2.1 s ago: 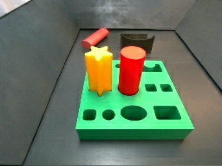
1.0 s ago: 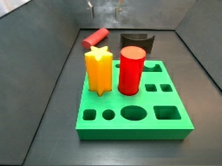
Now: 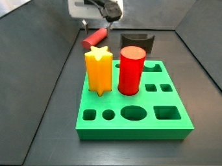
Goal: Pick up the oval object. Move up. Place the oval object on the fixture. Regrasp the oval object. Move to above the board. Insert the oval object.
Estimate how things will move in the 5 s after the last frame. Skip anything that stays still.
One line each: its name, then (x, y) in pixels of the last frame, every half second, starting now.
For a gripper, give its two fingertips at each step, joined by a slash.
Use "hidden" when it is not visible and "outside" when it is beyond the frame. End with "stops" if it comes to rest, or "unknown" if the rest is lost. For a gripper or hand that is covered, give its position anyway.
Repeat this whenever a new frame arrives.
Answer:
pinkish-red oval peg: (95, 38) (95, 38) (95, 38) (95, 38) (95, 37) (95, 33) (95, 26) (94, 17) (94, 10) (94, 5) (102, 6)
gripper: (108, 35)/(89, 34) (104, 40)/(86, 38) (103, 46)/(85, 44) (98, 46)/(90, 45) (98, 45)/(90, 44) (99, 41)/(91, 40) (98, 32)/(90, 32) (99, 24)/(90, 24) (98, 12)/(88, 11) (98, 3)/(88, 3) (109, 15)/(99, 16)

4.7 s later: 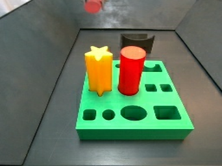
pinkish-red oval peg: (94, 3) (107, 8) (121, 12) (132, 9) (140, 3) (140, 6) (140, 8) (139, 18) (138, 30) (138, 35) (138, 35)
gripper: (102, 11)/(91, 11) (115, 18)/(105, 19) (128, 21)/(118, 22) (143, 11)/(132, 12) (148, 8)/(137, 8) (148, 7)/(137, 7) (149, 7)/(137, 6) (147, 17)/(136, 17) (145, 35)/(135, 34) (152, 37)/(129, 36) (156, 20)/(131, 19)

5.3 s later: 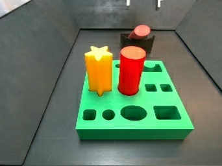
gripper: (157, 10)/(131, 9) (143, 11)/(118, 10) (128, 12)/(102, 11) (119, 36)/(96, 32) (117, 39)/(99, 31) (115, 40)/(103, 28) (113, 41)/(108, 25) (111, 42)/(110, 24) (118, 41)/(118, 23) (127, 41)/(127, 23) (134, 42)/(134, 23)

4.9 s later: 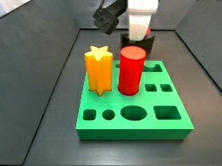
pinkish-red oval peg: (138, 35) (138, 35) (138, 35) (138, 35) (138, 35) (138, 35) (138, 35) (138, 35) (138, 34) (140, 27) (141, 21)
gripper: (133, 42)/(132, 24) (138, 42)/(138, 24) (142, 42)/(141, 24) (142, 42)/(141, 24) (142, 42)/(141, 24) (142, 42)/(141, 24) (142, 42)/(141, 24) (142, 42)/(141, 24) (142, 42)/(141, 24) (142, 42)/(141, 24) (143, 25)/(142, 17)

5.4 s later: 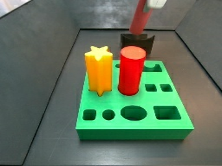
pinkish-red oval peg: (142, 15) (145, 5) (145, 1) hidden hidden hidden (94, 3) (98, 4) (106, 5) (117, 8) (127, 14)
gripper: (147, 11)/(147, 3) outside outside outside outside outside outside outside outside outside outside

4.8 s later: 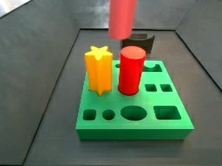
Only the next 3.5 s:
pinkish-red oval peg: (122, 10) (134, 20) (141, 30) (144, 40) (146, 53) (147, 65) (145, 76) (141, 80)
gripper: outside outside outside (160, 17)/(145, 10) (159, 37)/(149, 28) (156, 59)/(148, 47) (153, 72)/(146, 59) (148, 76)/(144, 63)

